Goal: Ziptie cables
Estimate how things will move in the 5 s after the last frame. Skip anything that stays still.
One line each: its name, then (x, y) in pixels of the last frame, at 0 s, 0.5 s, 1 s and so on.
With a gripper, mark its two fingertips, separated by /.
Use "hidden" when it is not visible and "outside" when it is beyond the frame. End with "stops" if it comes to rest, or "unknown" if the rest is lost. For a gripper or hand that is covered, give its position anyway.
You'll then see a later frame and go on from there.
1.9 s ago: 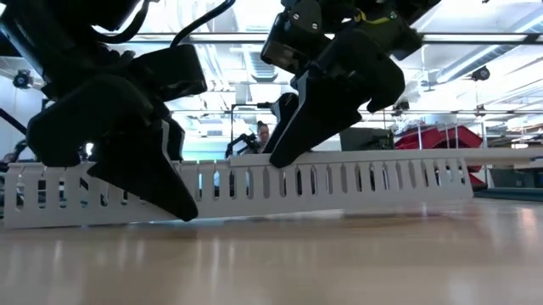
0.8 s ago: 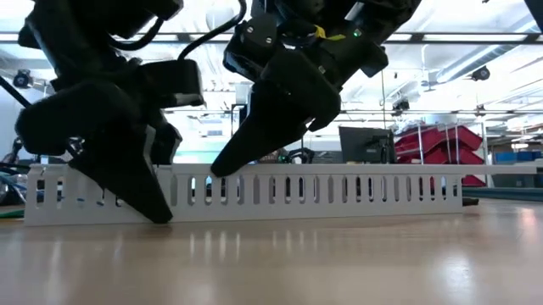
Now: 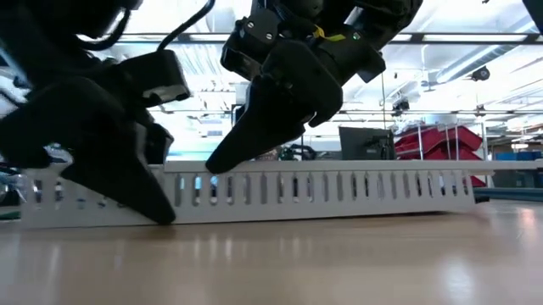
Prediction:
gray slotted cable duct: (248, 192) (252, 193) (252, 193) (260, 192) (290, 191) (296, 191) (303, 191) (302, 192) (314, 192) (317, 192) (320, 192)
gray duct cover strip: (350, 166) (350, 169) (341, 168) (333, 168) (327, 167) (329, 169) (336, 169) (334, 169) (344, 169) (335, 169) (327, 169)
green cable bundle: (227, 206) (230, 207) (230, 206) (237, 206) (264, 205) (269, 205) (276, 205) (276, 205) (286, 206) (288, 206) (291, 206)
left gripper: (169, 221)/(175, 209) (177, 173)/(192, 169) (149, 199)/(169, 191) (135, 219)/(156, 208) (163, 213)/(172, 203) (143, 193)/(159, 186) (133, 221)/(142, 210) (135, 221)/(144, 210) (144, 219)/(152, 209) (149, 220)/(155, 209) (153, 220)/(159, 209)
right gripper: (210, 170)/(213, 164) (208, 173)/(211, 166) (203, 172)/(207, 166) (197, 172)/(201, 165) (192, 171)/(197, 165) (197, 173)/(202, 166) (204, 173)/(208, 167) (202, 172)/(206, 166) (204, 174)/(208, 167) (195, 173)/(199, 167) (186, 173)/(191, 166)

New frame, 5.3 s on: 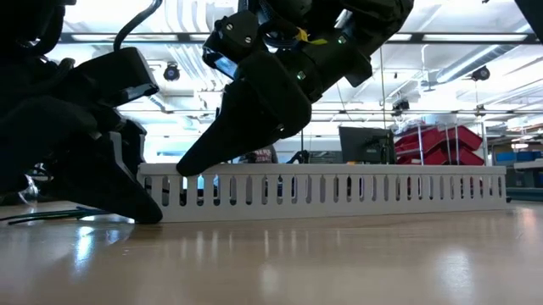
gray slotted cable duct: (322, 192) (322, 192) (325, 192) (337, 179) (355, 131) (362, 148) (361, 179) (338, 191) stops
gray duct cover strip: (322, 169) (323, 169) (326, 168) (339, 156) (358, 118) (364, 133) (361, 159) (338, 171) stops
green cable bundle: (293, 206) (293, 206) (297, 205) (311, 192) (330, 131) (337, 153) (335, 193) (319, 205) stops
left gripper: (156, 220)/(161, 209) (156, 220)/(161, 209) (160, 220)/(165, 209) (167, 202)/(173, 191) (205, 113)/(210, 98) (197, 139)/(207, 129) (176, 183)/(192, 179) (167, 149)/(184, 146) (194, 49)/(188, 43) (148, 32)/(151, 12) (151, 62)/(152, 36)
right gripper: (181, 173)/(186, 166) (179, 173)/(184, 166) (177, 162)/(176, 154) (229, 103)/(218, 93) outside outside (389, 10)/(392, 6) (367, 33)/(369, 29) (334, 23)/(333, 19) (393, 0)/(397, 0) (408, 33)/(416, 20)

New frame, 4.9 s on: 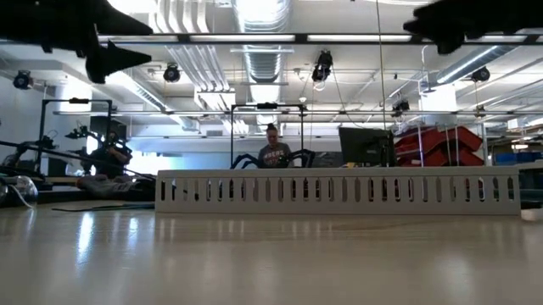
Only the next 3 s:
left gripper: (152, 58)/(153, 31) (150, 78)/(150, 55) (145, 83)/(148, 64) (145, 99)/(149, 86) (148, 110)/(152, 101) (148, 119)/(153, 112) (148, 124)/(154, 118)
right gripper: (403, 27)/(413, 13) (426, 57)/(429, 51) (442, 55)/(444, 51) (429, 80)/(430, 76) stops

